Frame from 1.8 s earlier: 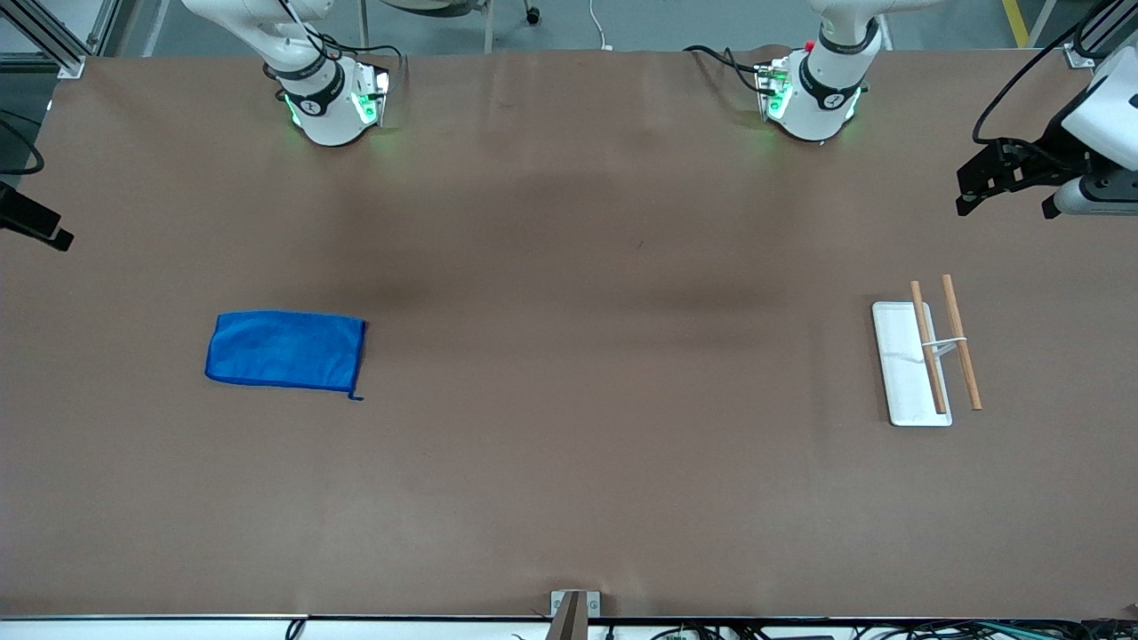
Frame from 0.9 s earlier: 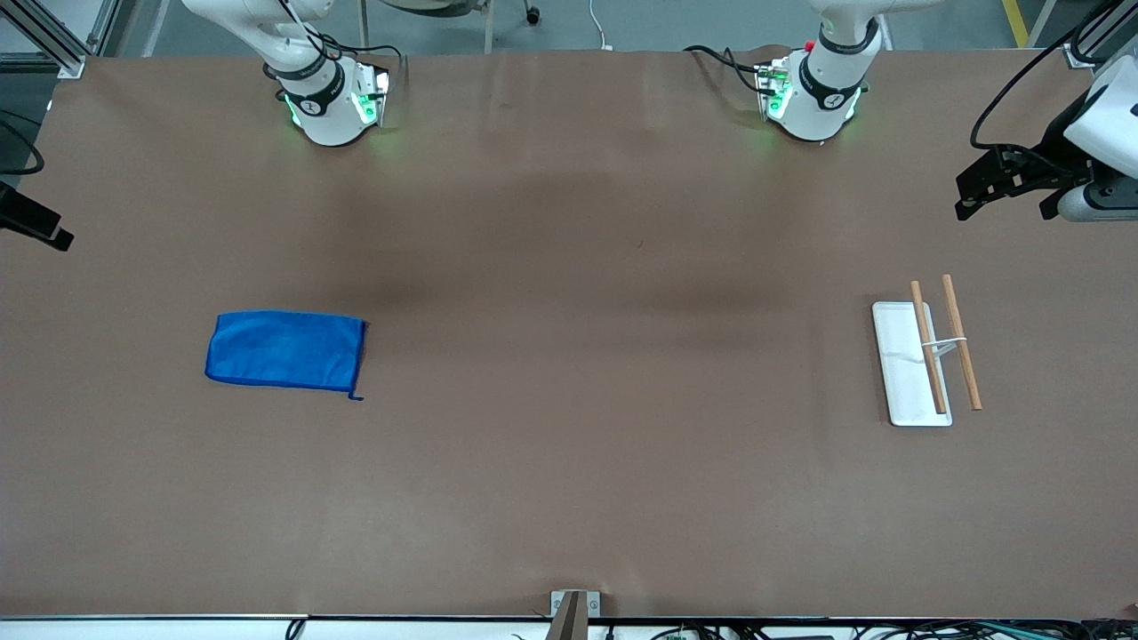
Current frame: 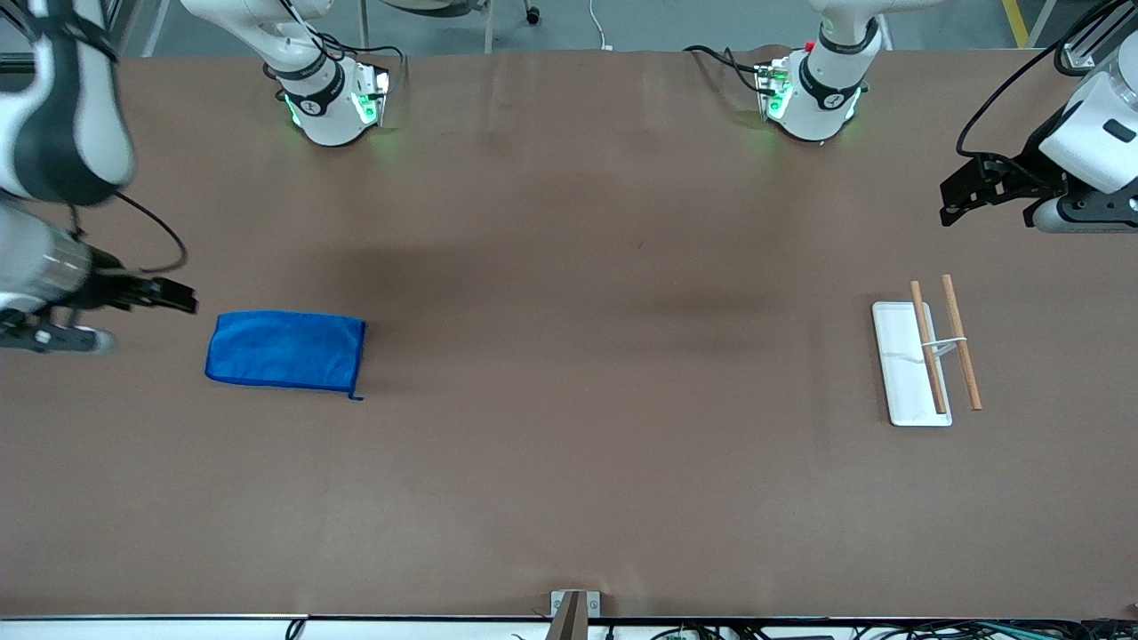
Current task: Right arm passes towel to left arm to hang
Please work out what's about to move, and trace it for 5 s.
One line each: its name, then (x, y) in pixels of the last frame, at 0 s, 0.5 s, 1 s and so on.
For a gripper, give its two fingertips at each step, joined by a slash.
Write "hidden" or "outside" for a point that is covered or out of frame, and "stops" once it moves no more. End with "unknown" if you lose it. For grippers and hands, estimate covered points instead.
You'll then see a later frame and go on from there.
blue towel: (286, 350) (286, 350) (287, 350) (288, 349) (289, 347) (294, 346) (349, 346) (479, 327) (574, 296) (616, 282) (637, 280)
robot's left gripper: (945, 220)/(1021, 221) (942, 224)/(1017, 225) (937, 226)/(1011, 227) (936, 227)/(1010, 228) (934, 226)/(1009, 228) (927, 227)/(1000, 230) (856, 246)/(922, 256) (764, 272)/(809, 286) (706, 294)/(720, 307) (688, 294)/(681, 304) (664, 293)/(652, 297)
robot's right gripper: (130, 303)/(190, 306) (217, 335)/(266, 335) (240, 346)/(285, 344) (253, 345)/(290, 343) (270, 340)/(273, 340) (242, 335)/(245, 334) (338, 330)/(341, 329) (473, 316)/(475, 315) (573, 275)/(575, 274) (629, 259)/(630, 259) (661, 262)/(663, 261)

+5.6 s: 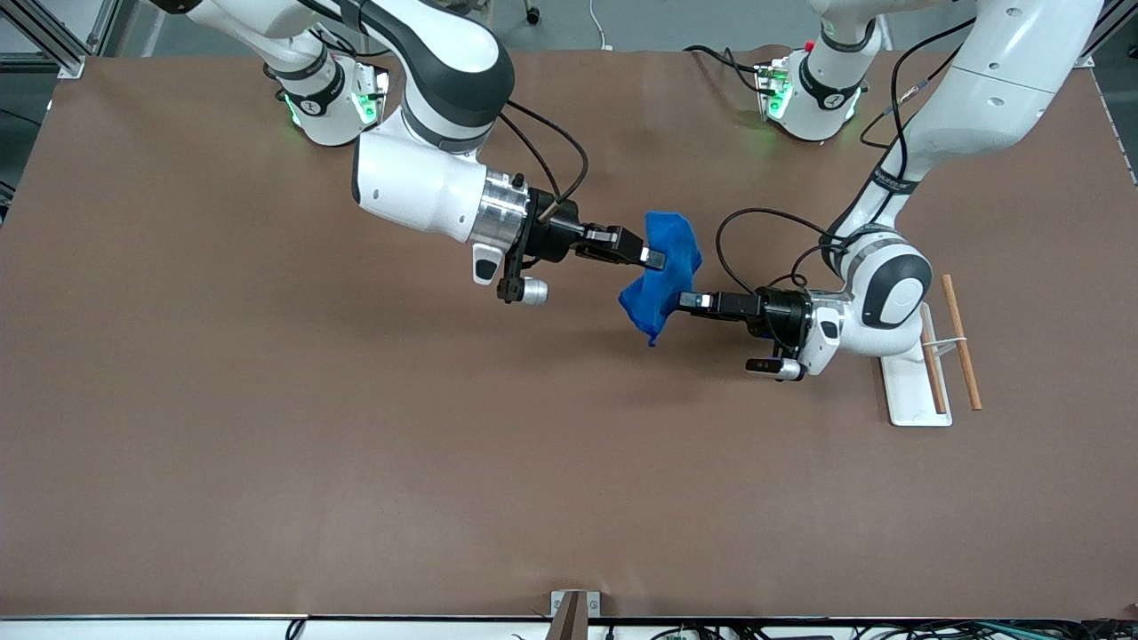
blue towel: (662, 277) (664, 279) (685, 301) (765, 376) (824, 367) (883, 357) (913, 351) (935, 346) (956, 343) (957, 345) (923, 347)
robot's left gripper: (680, 298)/(669, 301) (677, 302)/(675, 303) (702, 324)/(701, 324) (782, 350)/(781, 350) (842, 348)/(842, 348) (909, 338)/(909, 338) (971, 328)/(971, 327) (1008, 322)/(1008, 322) (1041, 324)/(1042, 323) (1048, 334)/(1054, 333) (1061, 340)/(1096, 336)
robot's right gripper: (662, 262)/(664, 262) (663, 262)/(665, 262) (654, 269)/(661, 269) (536, 319)/(566, 322) (365, 353)/(407, 359) (171, 327)/(224, 336) (28, 255)/(99, 264) outside/(66, 250) outside/(55, 253) outside/(46, 253) outside/(42, 252)

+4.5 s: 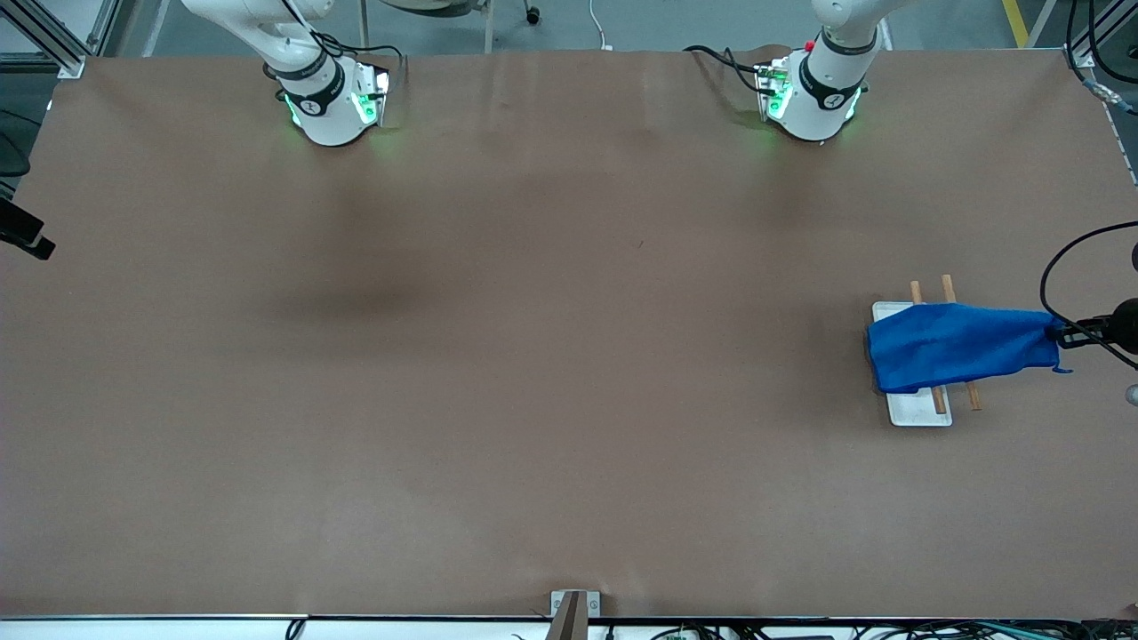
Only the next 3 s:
blue towel: (960, 345) (924, 347) stops
robot's left gripper: (1047, 334)/(1052, 333) (1061, 339)/(1092, 335) (1061, 351)/(1130, 349) (1057, 314)/(1133, 306) (1011, 274)/(1091, 268) (981, 230)/(1059, 233) (960, 183)/(1038, 185)

